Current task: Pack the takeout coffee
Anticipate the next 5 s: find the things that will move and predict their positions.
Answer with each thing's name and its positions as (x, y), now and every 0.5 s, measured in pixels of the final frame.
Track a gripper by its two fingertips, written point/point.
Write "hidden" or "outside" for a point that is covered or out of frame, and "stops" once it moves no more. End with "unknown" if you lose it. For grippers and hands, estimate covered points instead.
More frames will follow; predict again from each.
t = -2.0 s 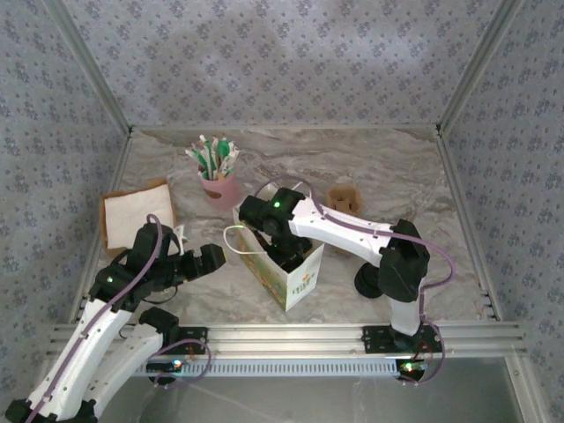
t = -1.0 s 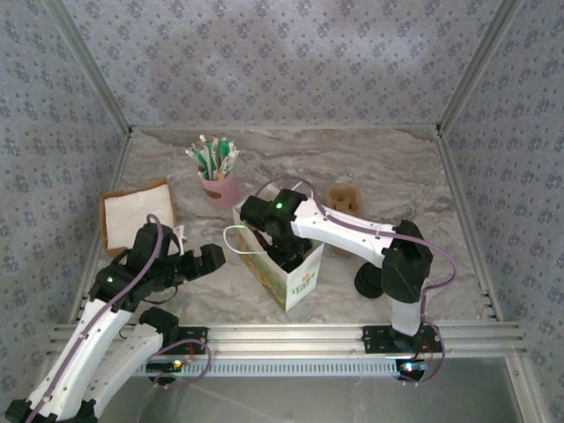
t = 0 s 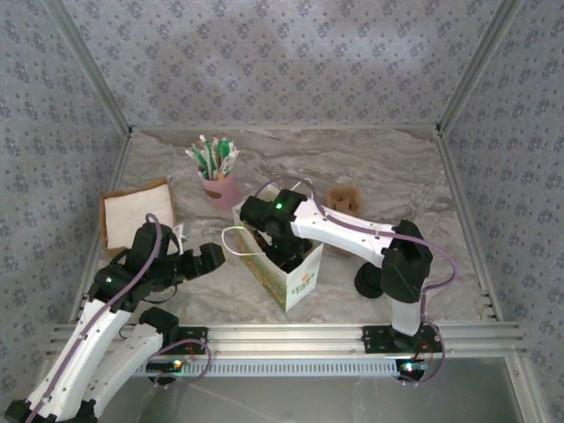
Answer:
robot's left gripper: (198, 267)/(223, 256) (198, 267)/(223, 255) (198, 267)/(223, 255) (198, 267)/(223, 255) (199, 267)/(223, 256) (199, 267)/(223, 256) (198, 267)/(223, 256) (198, 267)/(223, 256) (198, 267)/(223, 256) (196, 265)/(221, 254) (187, 257)/(212, 246)
robot's right gripper: (277, 272)/(296, 257) (276, 274)/(296, 257) (274, 276)/(296, 258) (273, 277)/(297, 257) (273, 277)/(298, 256) (272, 277)/(298, 255) (271, 276)/(298, 253) (271, 276)/(298, 253) (270, 273)/(297, 250) (268, 270)/(296, 247) (266, 263)/(296, 240)

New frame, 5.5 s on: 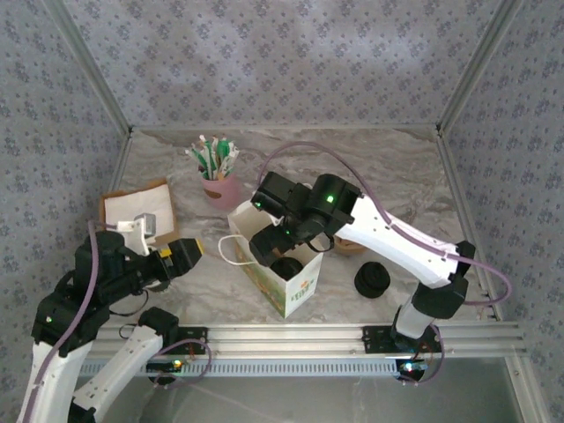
robot's left gripper: (177, 251)/(201, 243) (168, 247)/(191, 241) (159, 249)/(180, 246) (170, 253)/(190, 247) (191, 224)/(216, 214) (204, 200)/(230, 190) (217, 187)/(242, 179) (188, 214)/(207, 209) (202, 256)/(211, 252) (229, 251)/(236, 246) (244, 229)/(251, 224)
robot's right gripper: (263, 252)/(296, 230) (269, 240)/(300, 221) (312, 237)/(341, 221) (349, 241)/(378, 230) (357, 233)/(392, 221) (345, 220)/(380, 210) (344, 203)/(377, 200) (350, 191)/(376, 195) (349, 222)/(366, 225) (342, 240)/(357, 243) (341, 239)/(356, 241)

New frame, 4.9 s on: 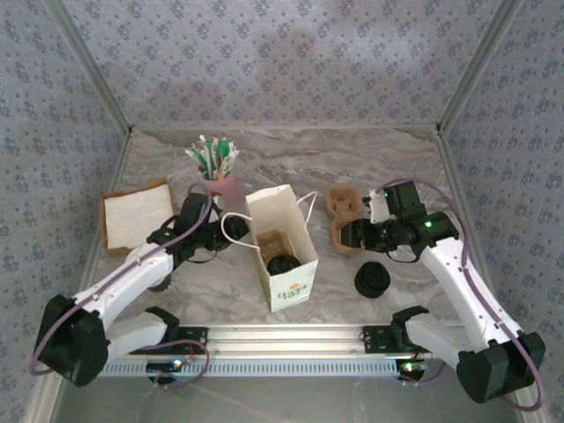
robot's left gripper: (241, 234)/(248, 229) (245, 220)/(254, 215) (206, 196)/(229, 183) (178, 171)/(205, 157) (185, 162)/(194, 157) (193, 155)/(201, 151) (191, 154)/(202, 150) (191, 156)/(202, 151) (198, 157)/(203, 154) (199, 151)/(199, 151) (198, 152)/(198, 152)
robot's right gripper: (341, 239)/(356, 241) (341, 235)/(356, 238) (341, 178)/(360, 184) (319, 131)/(333, 137) (295, 134)/(304, 137) (298, 135)/(307, 139) (300, 140)/(309, 143) stops

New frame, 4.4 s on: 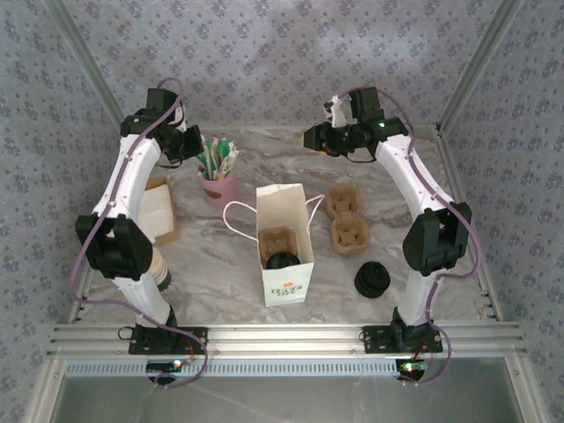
green wrapped straw: (210, 173) (209, 172) (204, 167) (189, 142) (187, 126) (214, 138) (257, 165) (269, 183) (273, 199) (278, 215) (277, 222)
robot's left gripper: (199, 151)/(199, 151) (199, 153)/(199, 153) (191, 147)/(191, 147) (173, 125)/(173, 125) (167, 109)/(167, 109) (193, 116)/(193, 116) (239, 143)/(239, 143) (263, 163)/(263, 163) (280, 190)/(280, 190) (278, 197)/(278, 197) (276, 203)/(277, 203)
robot's right gripper: (302, 144)/(310, 147) (301, 143)/(309, 146) (297, 145)/(305, 147) (304, 143)/(313, 145) (313, 154)/(323, 156) (317, 161)/(327, 163) (318, 165)/(328, 167) (318, 169)/(328, 171) (321, 167)/(331, 169) (317, 166)/(327, 169) (316, 167)/(325, 169)

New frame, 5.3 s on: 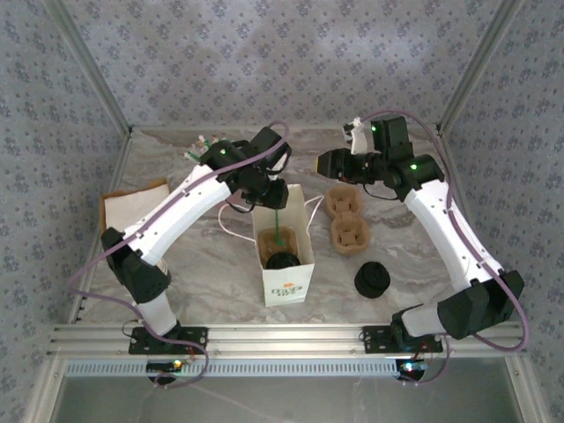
robot's left gripper: (272, 201)/(280, 202) (266, 186)/(288, 190) (237, 191)/(270, 195) (209, 204)/(243, 205) (200, 195)/(237, 193) (207, 180)/(241, 174) (206, 168)/(235, 155) (177, 179)/(202, 158) (132, 209)/(152, 180) (131, 209)/(144, 191) (131, 211)/(142, 199)
robot's right gripper: (315, 167)/(325, 170) (311, 169)/(323, 172) (318, 171)/(339, 174) (330, 181)/(354, 184) (342, 167)/(371, 176) (365, 144)/(393, 161) (355, 132)/(376, 148) (322, 127)/(340, 141) (272, 126)/(292, 133) (263, 147)/(287, 148) (265, 152)/(290, 151)

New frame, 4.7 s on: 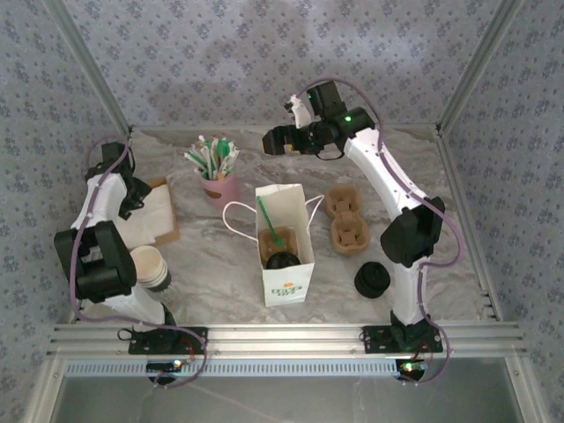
white napkin: (138, 217) (138, 217) (139, 216) (141, 214) (140, 213) (137, 208) (142, 214) (143, 216) (144, 217) (141, 212) (133, 198)
robot's left gripper: (128, 211)/(141, 196) (134, 218)/(145, 207) (141, 217)/(147, 212) (141, 212)/(142, 210) (137, 207)/(137, 207) (130, 200)/(130, 200) (137, 209)/(142, 205) (138, 212)/(147, 203) (147, 217)/(151, 212) (144, 211)/(144, 211) (131, 191)/(131, 191)

